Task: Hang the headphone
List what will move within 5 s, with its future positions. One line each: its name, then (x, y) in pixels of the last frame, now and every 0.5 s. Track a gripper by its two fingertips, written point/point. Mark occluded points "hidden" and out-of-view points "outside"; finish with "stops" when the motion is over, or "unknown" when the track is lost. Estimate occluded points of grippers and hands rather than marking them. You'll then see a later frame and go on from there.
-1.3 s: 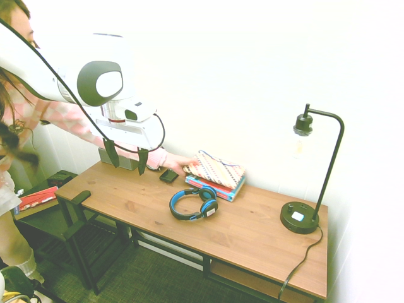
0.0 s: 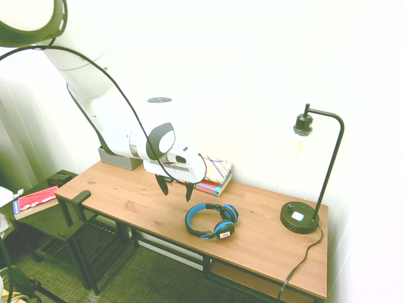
blue and black headphones: (211, 221) (211, 221) (211, 221) (211, 219) (217, 217) (193, 202) (139, 193) (61, 202) (45, 219) (59, 229) (66, 232)
gripper: (189, 200)/(169, 194) (204, 209)/(184, 203) (204, 212)/(186, 205) (200, 213)/(189, 208) (198, 213)/(196, 212) (193, 193)/(193, 193) (130, 187)/(130, 187) (29, 185)/(29, 185) (28, 212)/(28, 212) (42, 223)/(42, 223) (57, 222)/(57, 222)

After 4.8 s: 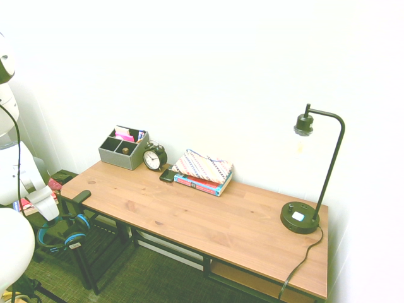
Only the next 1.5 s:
blue and black headphones: (64, 232) (69, 235) (78, 240) (84, 240)
gripper: (53, 223)/(53, 223) (61, 222)/(61, 222) (65, 223)/(63, 221) (71, 209)/(62, 203)

